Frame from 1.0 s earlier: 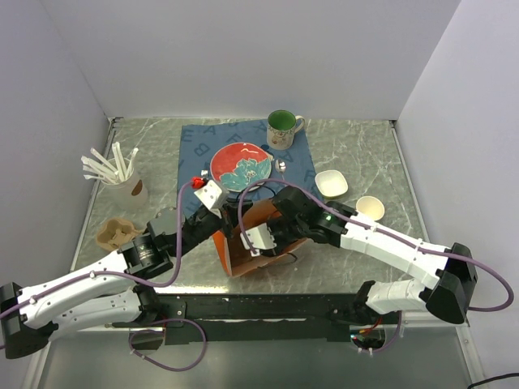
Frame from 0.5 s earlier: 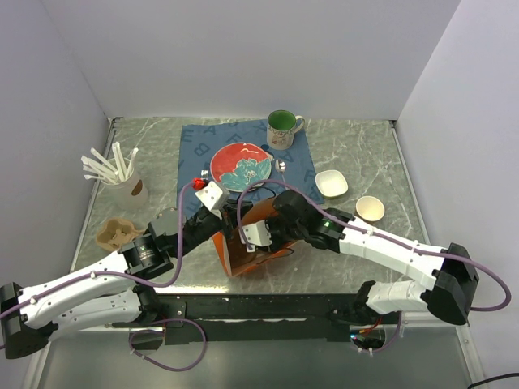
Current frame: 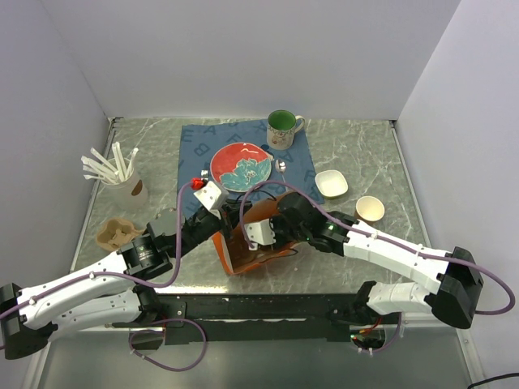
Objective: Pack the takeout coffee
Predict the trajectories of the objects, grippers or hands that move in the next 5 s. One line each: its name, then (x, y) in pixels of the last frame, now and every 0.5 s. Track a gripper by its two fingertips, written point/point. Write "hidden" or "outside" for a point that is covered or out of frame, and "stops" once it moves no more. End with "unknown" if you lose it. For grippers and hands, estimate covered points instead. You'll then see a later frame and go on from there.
orange paper bag: (255, 233) (255, 234) (255, 233) (254, 229) (253, 225) stops
robot's left gripper: (251, 203)/(251, 203) (251, 203)/(251, 203) (248, 201)/(248, 201) (241, 194)/(248, 199) (233, 175)/(253, 185) (219, 169)/(246, 178) (195, 155)/(228, 156) (115, 152)/(140, 135) (131, 144)/(144, 140) (129, 145)/(141, 142) (137, 150)/(138, 150)
robot's right gripper: (273, 225)/(273, 225) (273, 225)/(273, 225) (269, 226)/(269, 226) (266, 211)/(266, 211) (262, 197)/(263, 195) (263, 180)/(265, 176) (266, 157)/(279, 147) (279, 186)/(307, 171) (290, 203)/(316, 186) (291, 203)/(317, 185) (294, 200)/(320, 182)

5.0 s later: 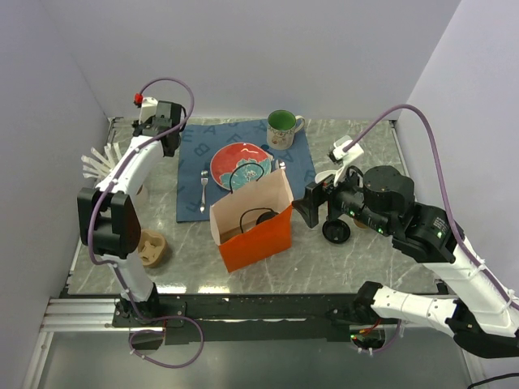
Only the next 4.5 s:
white wrapped straw: hidden hidden hidden (197, 119) (235, 163) (238, 199) (234, 213) hidden hidden hidden
robot's left gripper: (137, 150)/(138, 150) (137, 126)/(137, 126) (164, 90)/(164, 90) (152, 101)/(152, 101) (209, 160)/(209, 160) (209, 192)/(209, 192) (200, 191)/(222, 196) (201, 150)/(224, 159) (203, 165)/(223, 174) (197, 168)/(217, 178)
robot's right gripper: (294, 200)/(320, 182) (294, 199)/(320, 179) (296, 195)/(323, 175) (304, 188)/(333, 167) (308, 187)/(338, 167) (318, 188)/(349, 170) (324, 188)/(356, 172) (328, 178)/(360, 170) (319, 178)/(351, 172) (314, 179)/(346, 173)

